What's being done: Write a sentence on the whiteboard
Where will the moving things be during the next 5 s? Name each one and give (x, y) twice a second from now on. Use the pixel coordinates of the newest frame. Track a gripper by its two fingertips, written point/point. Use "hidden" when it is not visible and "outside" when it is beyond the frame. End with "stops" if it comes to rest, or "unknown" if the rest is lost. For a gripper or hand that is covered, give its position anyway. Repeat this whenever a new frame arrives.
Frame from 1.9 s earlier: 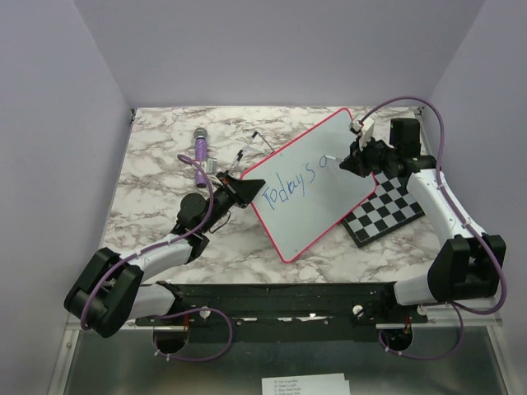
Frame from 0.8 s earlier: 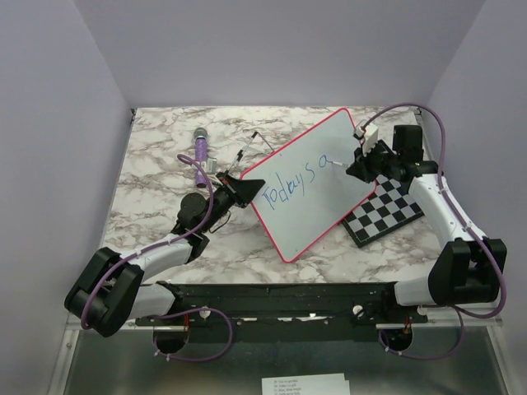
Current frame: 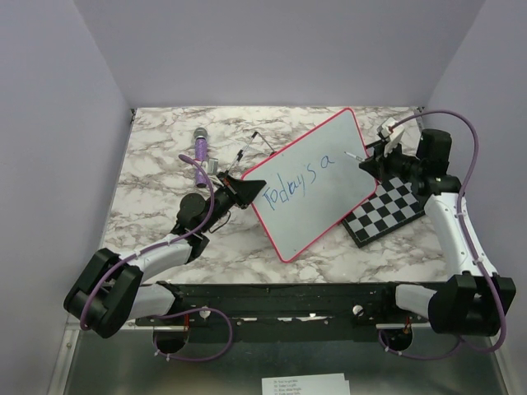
white marker pen: (359, 159) (357, 156) (356, 155) (356, 155) (355, 155) (354, 159) (354, 160) (356, 159) (356, 154) (357, 165) (355, 172)
robot's right gripper: (361, 163)/(362, 162) (360, 161)/(361, 160) (358, 161)/(359, 160) (358, 159)/(359, 158) (357, 160)/(358, 159) (354, 163)/(355, 162) (356, 167)/(357, 166) (357, 163)/(359, 162) (358, 158)/(359, 157) (359, 175)/(360, 174) (357, 176)/(358, 175)

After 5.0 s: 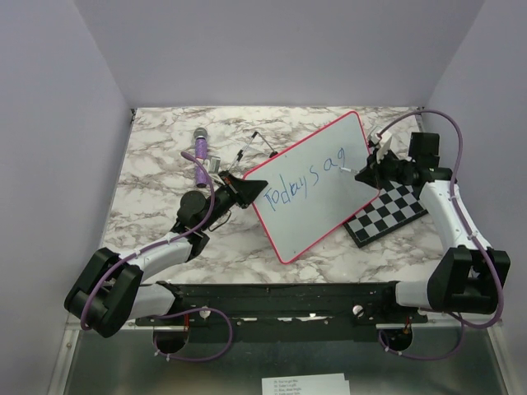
white marker pen: (355, 172) (359, 148) (360, 144) (359, 149) (359, 153) (360, 153) (361, 155) (364, 153) (365, 143) (363, 143) (364, 149)
robot's right gripper: (357, 176)/(358, 175) (360, 153)/(362, 152) (361, 149)/(362, 148) (362, 150)/(363, 149) (360, 160)/(361, 159) (362, 156)/(363, 155) (362, 164)/(363, 163) (365, 156)/(366, 155) (365, 148)/(366, 147) (363, 149)/(364, 148) (364, 154)/(366, 153)

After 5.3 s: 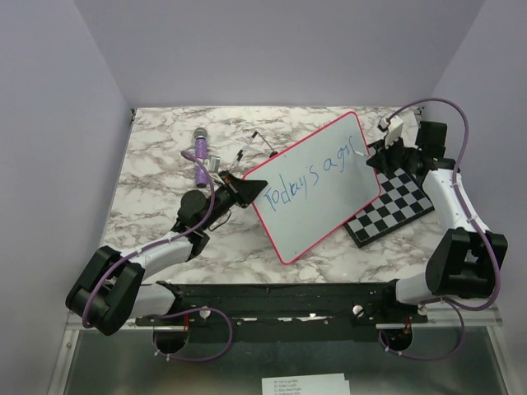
white marker pen: (367, 156) (365, 170) (366, 148) (365, 151) (366, 148) (371, 145) (375, 142) (371, 147) (371, 145) (372, 141) (373, 138)
robot's right gripper: (368, 161)/(370, 160) (366, 175)/(368, 173) (368, 153)/(369, 152) (366, 156)/(367, 155) (366, 153)/(368, 152) (369, 150)/(370, 149) (376, 146)/(377, 145) (372, 152)/(373, 151) (373, 150)/(374, 149) (374, 146)/(375, 145) (373, 144)/(374, 143)

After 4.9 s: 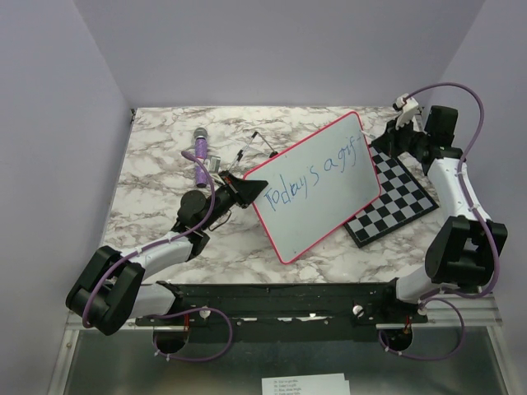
white marker pen: (373, 137) (371, 142) (371, 147) (372, 152) (374, 147) (376, 143) (376, 143) (368, 161) (360, 179) stops
robot's right gripper: (373, 142)/(375, 141) (372, 146)/(374, 146) (371, 152)/(373, 151) (372, 157)/(373, 156) (375, 158)/(376, 157) (376, 147)/(378, 146) (375, 148)/(377, 147) (369, 163)/(371, 161) (361, 183)/(363, 182) (361, 186)/(362, 184) (361, 187)/(362, 186)

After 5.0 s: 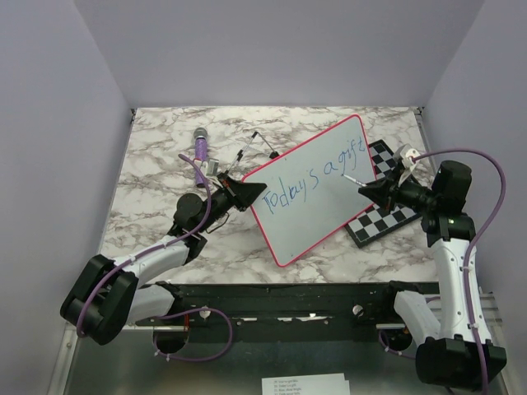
white marker pen: (359, 183) (353, 193) (342, 206) (328, 217) (328, 216) (320, 222) (319, 219) (323, 209) (325, 203) (318, 224) (316, 224)
robot's right gripper: (361, 187)/(362, 186) (363, 188)/(364, 186) (339, 217)/(339, 215) (331, 219)/(331, 217) (333, 216)/(333, 215) (322, 224)/(322, 223) (322, 221)/(322, 219) (333, 206)/(334, 204) (327, 204)/(328, 202) (318, 229)/(318, 227) (318, 225)/(319, 224)

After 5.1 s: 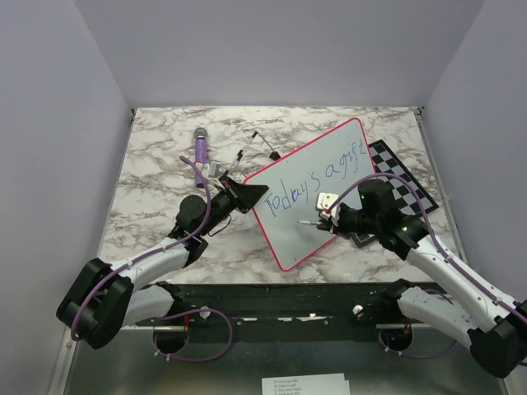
white marker pen: (315, 223) (315, 224) (311, 225) (311, 224) (312, 221) (314, 215) (315, 218) (311, 213) (310, 213) (311, 224) (312, 221)

